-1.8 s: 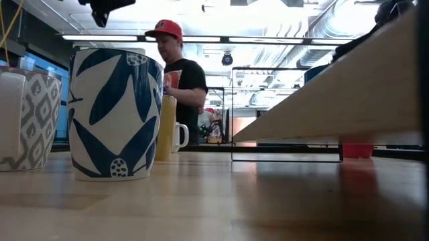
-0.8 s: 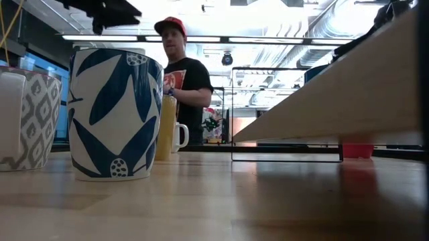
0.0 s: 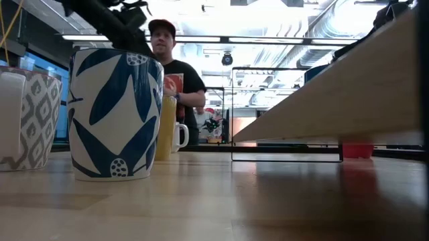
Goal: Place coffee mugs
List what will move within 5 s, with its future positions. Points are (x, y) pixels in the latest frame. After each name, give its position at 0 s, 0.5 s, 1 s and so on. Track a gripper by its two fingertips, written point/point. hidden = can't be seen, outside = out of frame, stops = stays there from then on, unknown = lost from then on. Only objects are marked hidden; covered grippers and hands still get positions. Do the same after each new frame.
left gripper: (158, 74)/(153, 79) (168, 80)/(162, 84) (182, 82)/(176, 86) (183, 82)/(177, 86) (185, 81)/(179, 85) (185, 80)/(179, 85) (186, 80)/(180, 85) (187, 80)/(181, 84) (189, 78)/(183, 83) (190, 76)/(184, 82) (185, 80)/(177, 85)

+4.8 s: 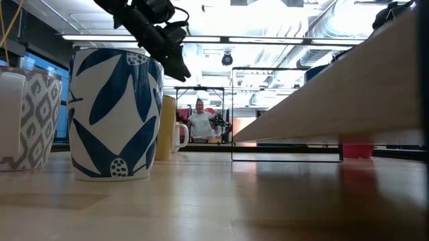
white mug with lettering: (166, 136) (166, 136) (166, 136) (166, 136) (166, 136) (165, 136) (165, 136) (166, 134) (168, 129) (170, 125) (192, 84)
left gripper: (190, 76)/(184, 82) (177, 86)/(167, 89) (159, 100)/(147, 100) (161, 118)/(150, 116) (164, 127)/(154, 125) (162, 128)/(156, 126) (162, 128)/(158, 126) (163, 126)/(159, 124) (166, 120)/(162, 118) (170, 114)/(166, 113) (194, 73)/(189, 71)

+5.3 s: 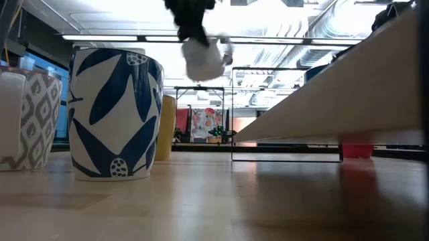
white mug with lettering: (206, 59) (232, 27) (250, 30) (262, 57) (269, 81) (265, 92) (262, 97) (266, 98) (274, 94) (277, 94) (276, 100)
left gripper: (208, 48)/(203, 46) outside outside outside (270, 66)/(264, 63) (266, 80)/(261, 76) (263, 85)/(257, 82) (267, 85)/(262, 82) (275, 78)/(269, 75) (278, 67)/(266, 64) (277, 56)/(256, 52)
right gripper: (331, 71)/(329, 66) (331, 71)/(329, 66) (331, 71)/(329, 66) (331, 71)/(329, 66) (331, 71)/(329, 66) (331, 71)/(329, 66) (333, 62)/(330, 64) (334, 53)/(331, 62) stops

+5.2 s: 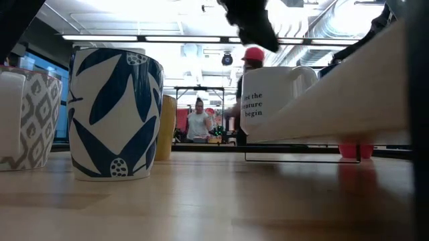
left gripper: (277, 52)/(252, 47) (234, 81)/(224, 79) (229, 88)/(225, 87) (241, 82)/(237, 82) (248, 79)/(244, 78) (255, 83)/(251, 83) (244, 70)/(240, 70) (229, 52)/(225, 50) (150, 21)/(147, 20) (108, 42)/(103, 42) (128, 30)/(126, 40)
right gripper: (333, 55)/(320, 71) (333, 55)/(320, 71) (333, 55)/(320, 71) (333, 55)/(320, 71) (333, 55)/(320, 71) (333, 55)/(321, 70) (338, 34)/(329, 48) (344, 7)/(338, 20) (355, 0)/(348, 1) (350, 0)/(347, 9) (347, 1)/(345, 11)

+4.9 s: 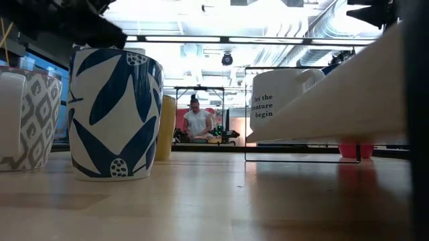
red mug with white handle: (357, 137) (357, 137) (357, 137) (357, 137) (357, 137) (357, 137) (354, 137) (348, 135) (312, 97) (290, 55) (303, 23)
left gripper: (127, 37)/(123, 46) (131, 4)/(137, 13) (134, 7)/(139, 16) (133, 8)/(138, 16) (131, 6)/(135, 14) (130, 5)/(135, 13) (131, 5)/(135, 13) (131, 5)/(135, 13) (129, 13)/(134, 21) (129, 13)/(134, 21) (127, 9)/(133, 17)
right gripper: (348, 1)/(347, 13) (345, 0)/(340, 1) (350, 27)/(343, 26) (349, 62)/(339, 61) (347, 94)/(335, 93) (352, 115)/(340, 114) (355, 127)/(347, 126) (350, 127)/(345, 126) (314, 89)/(310, 88) (277, 50)/(282, 46) (286, 16)/(294, 12)

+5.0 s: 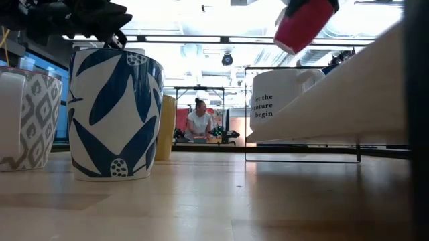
red mug with white handle: (303, 23) (297, 13) (291, 2) (308, 20) (313, 46) (308, 60) (301, 70) (295, 77) (293, 79) stops
right gripper: (286, 16)/(294, 12) outside outside (312, 0)/(312, 0) (308, 35)/(309, 31) (301, 54)/(303, 48) (295, 65)/(297, 59) (289, 74)/(292, 68) (287, 76)/(289, 70) (282, 68)/(286, 59) (274, 23)/(281, 13)

